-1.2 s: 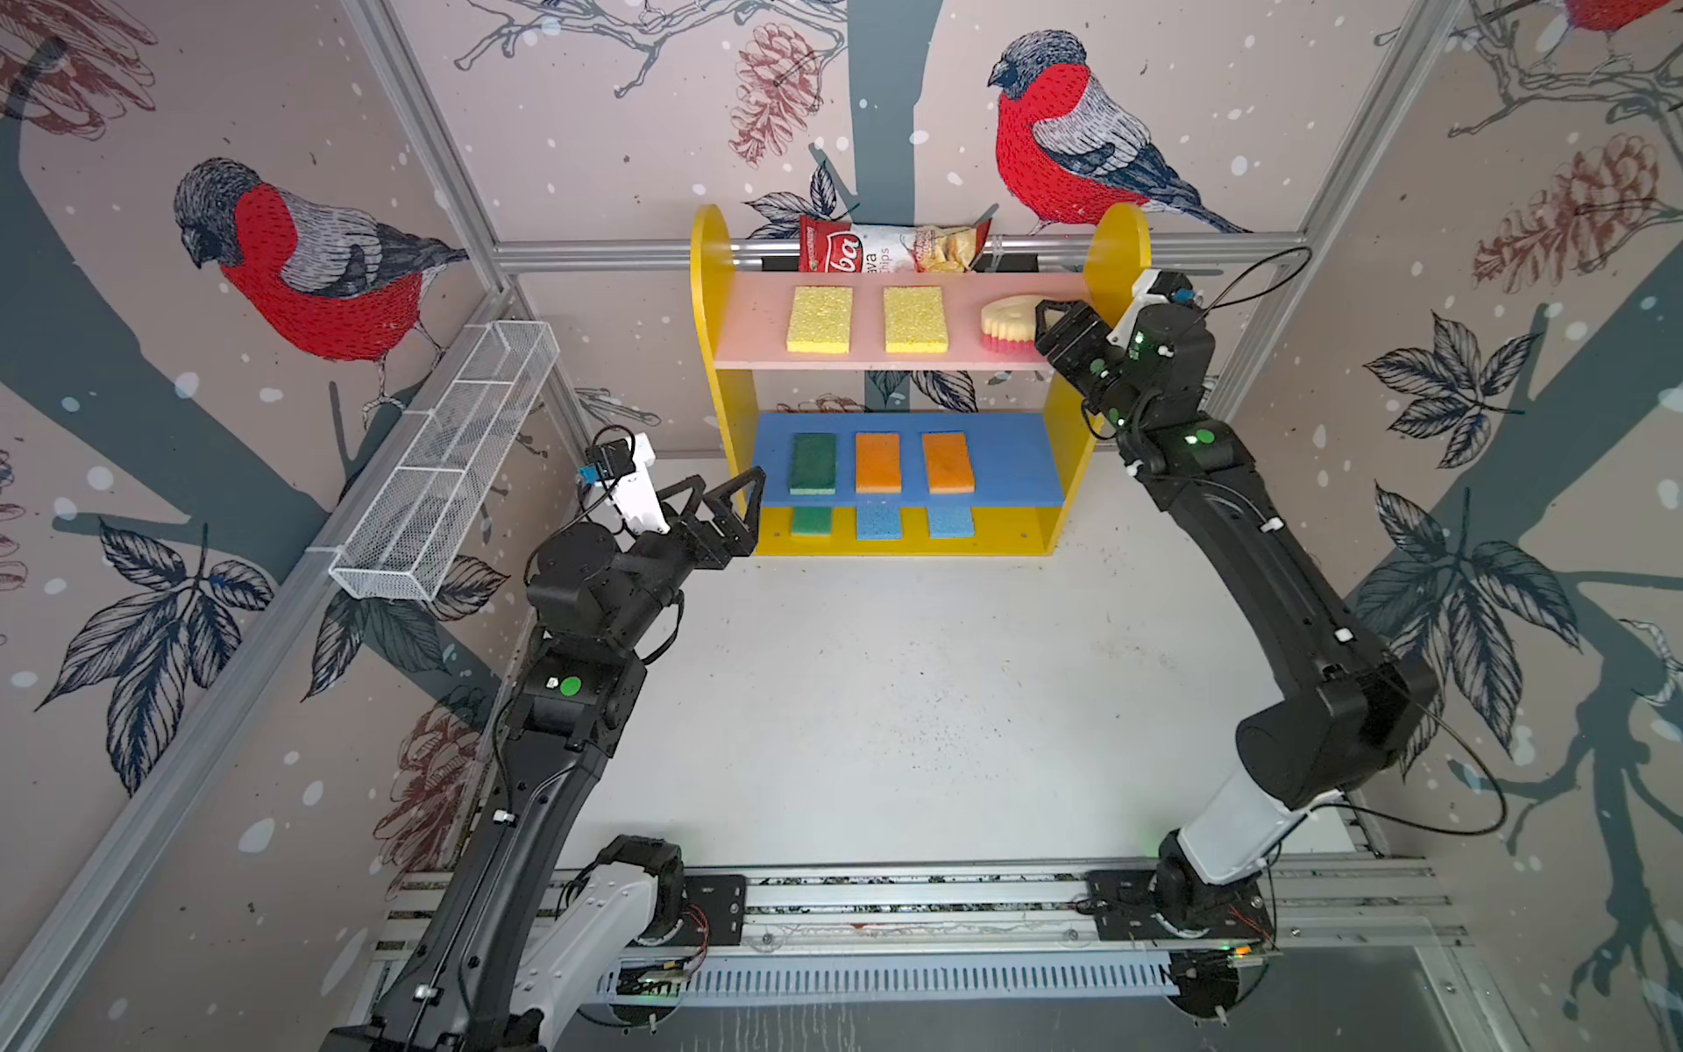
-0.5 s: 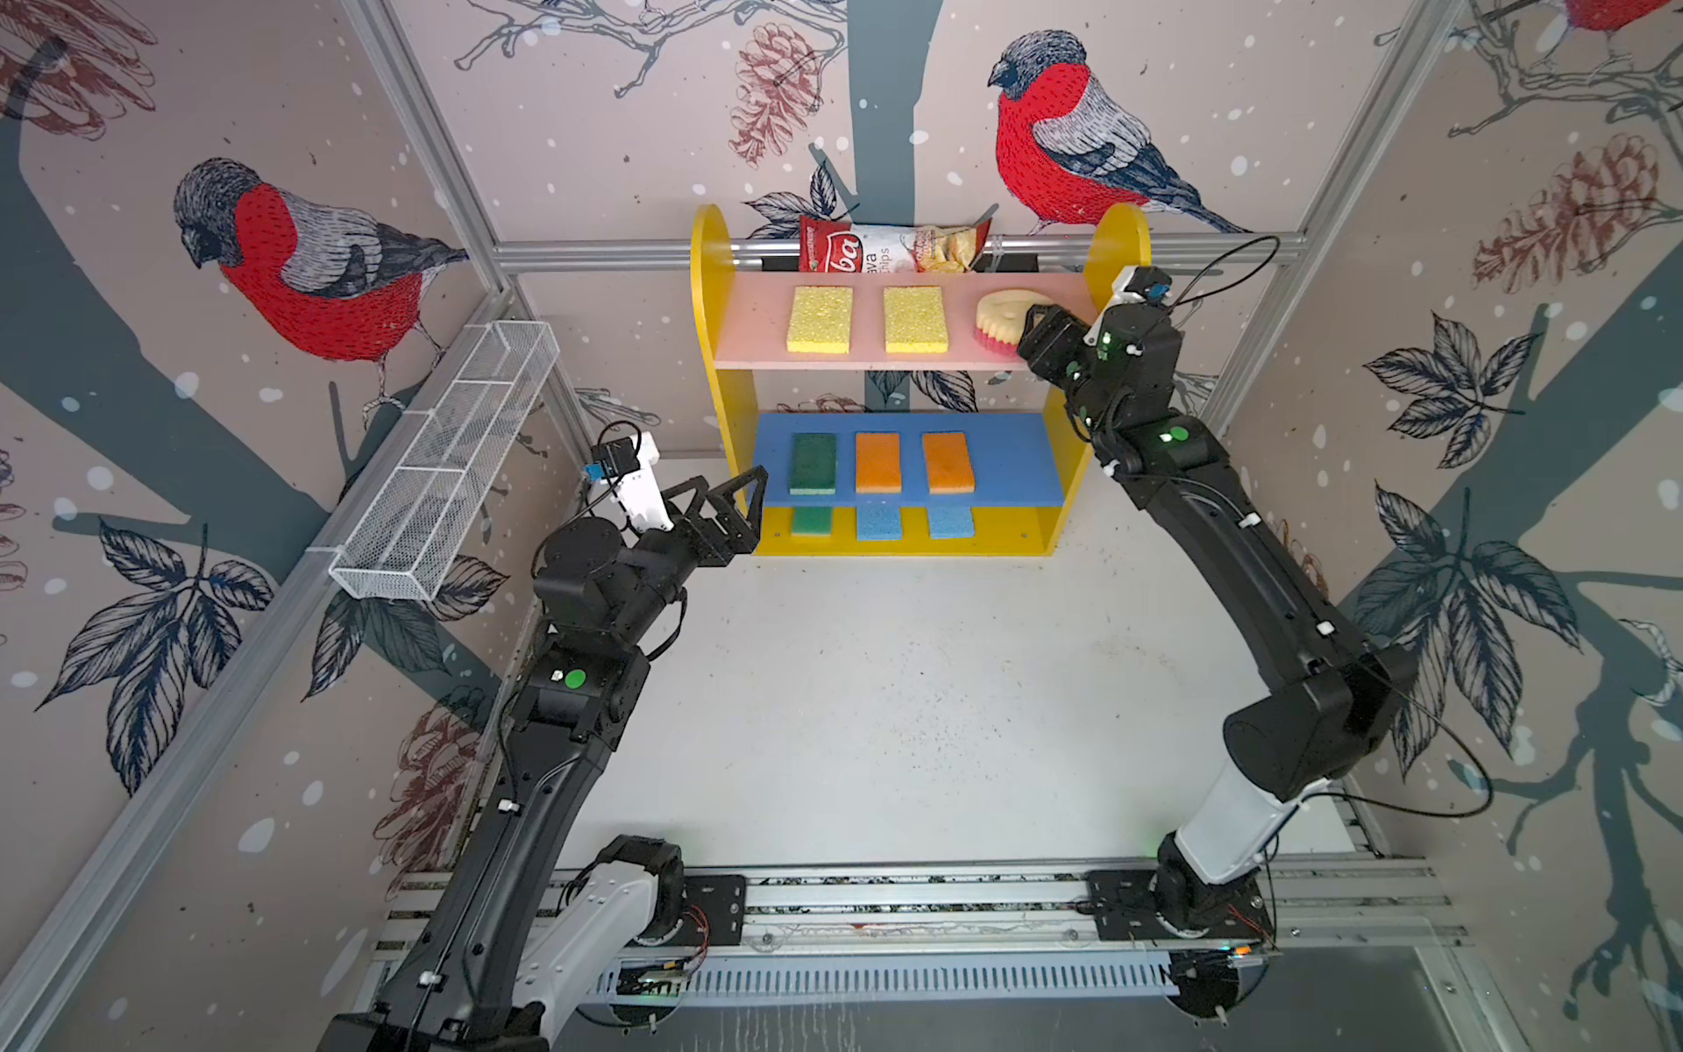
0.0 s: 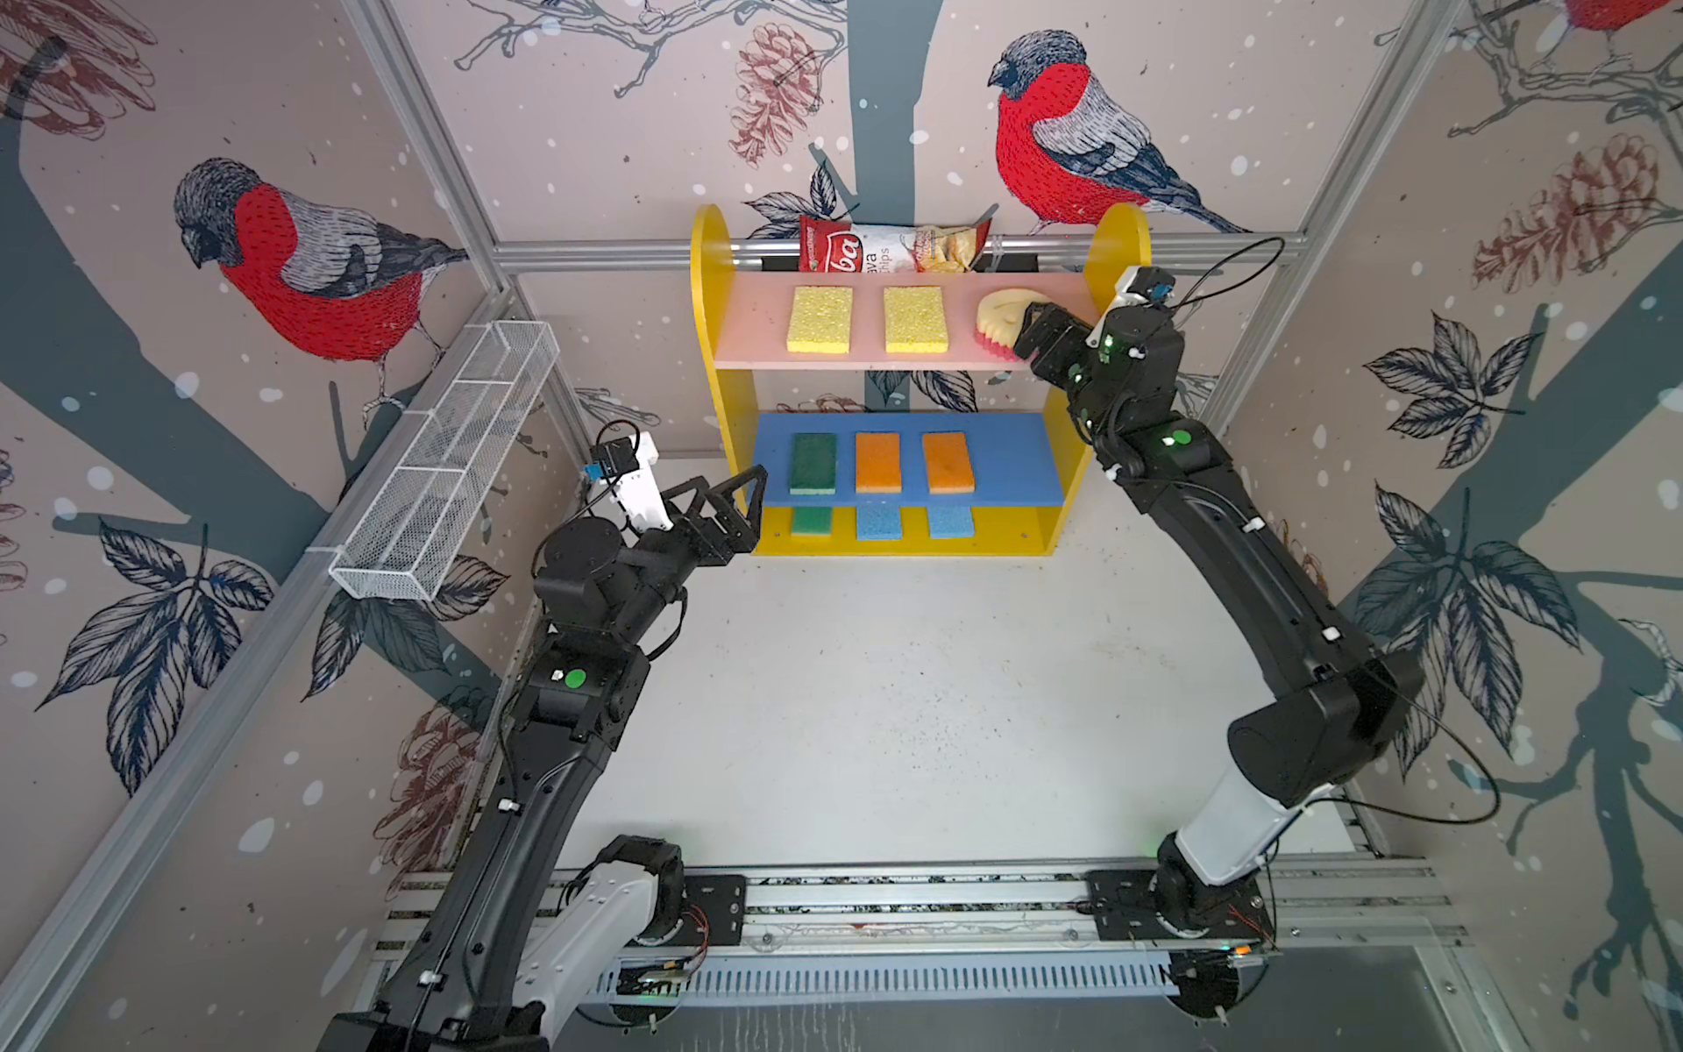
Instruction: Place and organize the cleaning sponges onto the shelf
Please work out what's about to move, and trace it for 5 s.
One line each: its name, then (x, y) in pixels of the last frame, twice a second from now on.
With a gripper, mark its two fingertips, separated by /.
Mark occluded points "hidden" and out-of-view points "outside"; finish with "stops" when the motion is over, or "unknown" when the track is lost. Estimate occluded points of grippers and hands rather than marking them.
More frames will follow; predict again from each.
robot's left gripper: (706, 478)/(762, 470) (705, 478)/(761, 470) (705, 479)/(761, 471) (706, 480)/(762, 472) (707, 479)/(762, 471) (709, 479)/(764, 471) (677, 483)/(738, 468) (617, 531)/(683, 499) (613, 565)/(682, 536) (631, 603)/(701, 586) (639, 616)/(705, 601)
robot's right gripper: (1032, 308)/(1087, 340) (1041, 309)/(1100, 344) (1064, 351)/(1066, 353) (1034, 343)/(1036, 345) (1026, 330)/(1027, 331) (1032, 339)/(1033, 340) (1099, 374)/(1140, 408) (1151, 438)/(1200, 478) (1149, 482)/(1207, 515) (1123, 495)/(1187, 514) (1114, 517)/(1177, 534)

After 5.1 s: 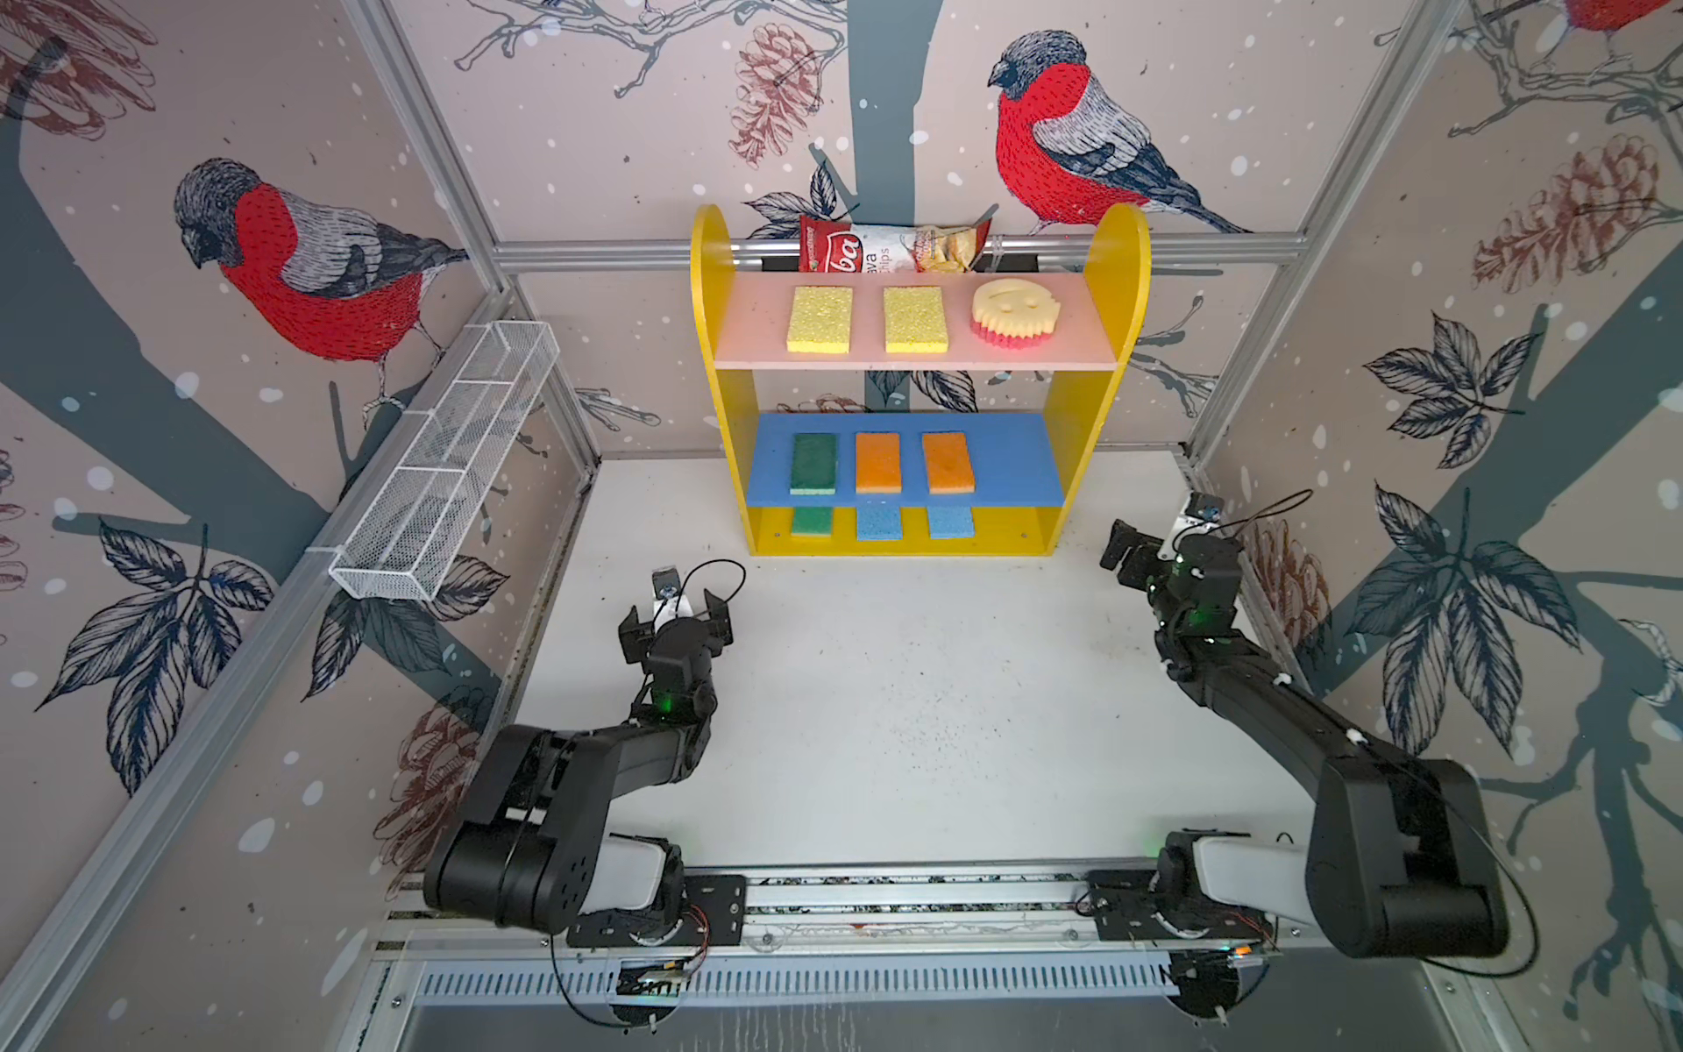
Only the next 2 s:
robot's right gripper: (1118, 525)/(1182, 543) (1125, 568)/(1189, 590) stops

